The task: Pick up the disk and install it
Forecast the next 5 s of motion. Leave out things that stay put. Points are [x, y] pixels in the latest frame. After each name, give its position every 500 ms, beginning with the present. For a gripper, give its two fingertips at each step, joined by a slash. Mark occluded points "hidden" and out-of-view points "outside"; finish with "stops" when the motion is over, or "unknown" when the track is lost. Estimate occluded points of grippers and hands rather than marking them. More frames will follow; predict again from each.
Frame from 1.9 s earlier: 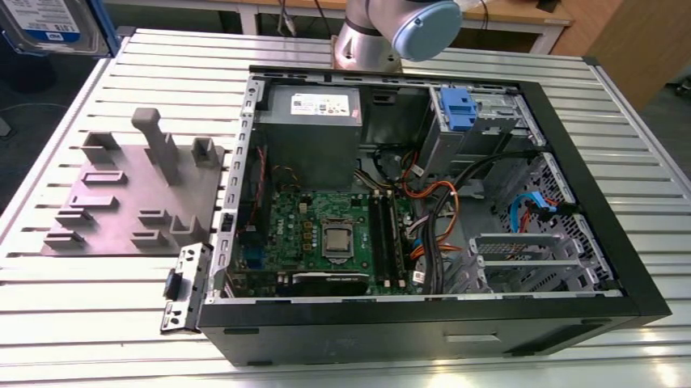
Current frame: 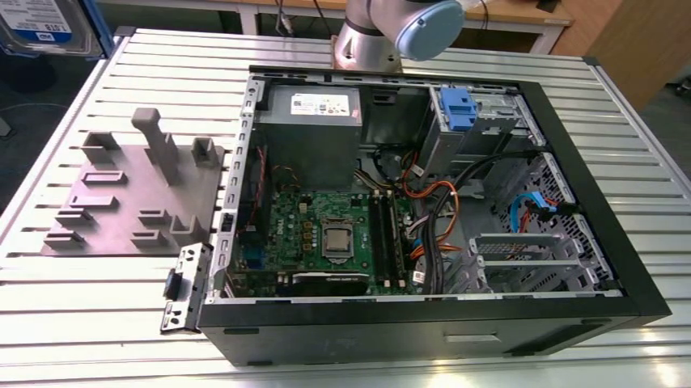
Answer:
hard disk in blue caddy: [43, 10] [44, 12] [50, 13] [54, 13] [57, 13] [57, 13] [56, 13] [54, 15] [59, 16] [65, 17] [68, 17]

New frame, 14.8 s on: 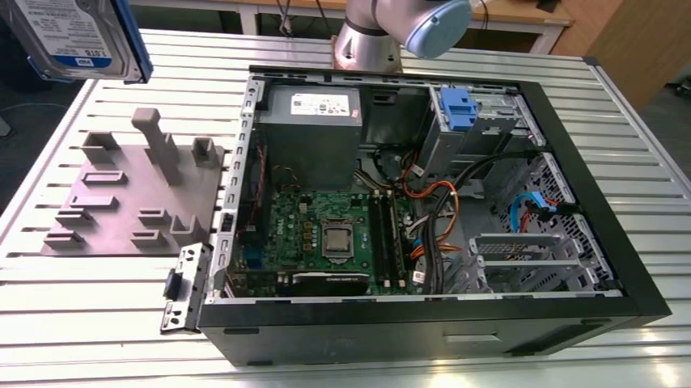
hard disk in blue caddy: [78, 30] [82, 30] [87, 31] [94, 31] [95, 32] [96, 32] [97, 33] [98, 33] [100, 37] [106, 40] [118, 41]

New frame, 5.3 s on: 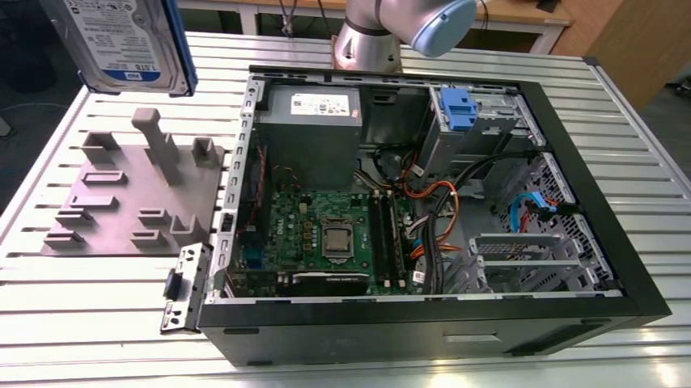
hard disk in blue caddy: [125, 41] [128, 42] [130, 42] [129, 42] [131, 43] [141, 44] [150, 45] [155, 46] [155, 49] [160, 50] [170, 51]
gripper: outside outside outside outside outside outside outside outside outside outside outside/[96, 1]

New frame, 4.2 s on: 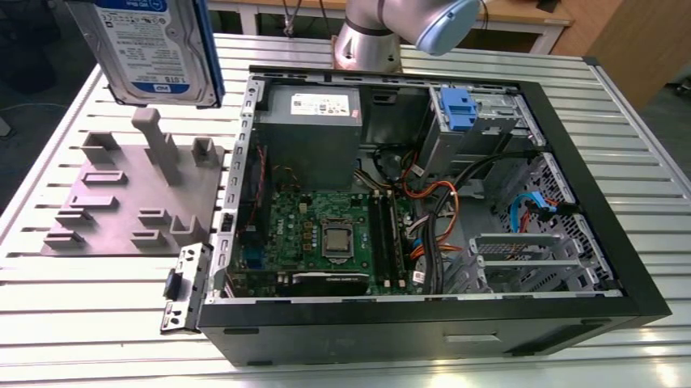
hard disk in blue caddy: [154, 50] [164, 50] [174, 51] [184, 51] [190, 52] [195, 52] [199, 52] [203, 53] [208, 53] [216, 53] [224, 53]
gripper: outside outside/[89, 0] outside/[101, 2] outside/[121, 4] outside/[138, 6] outside/[147, 7] outside/[148, 7] outside/[148, 7] outside/[150, 7] outside/[158, 7] outside/[169, 8]

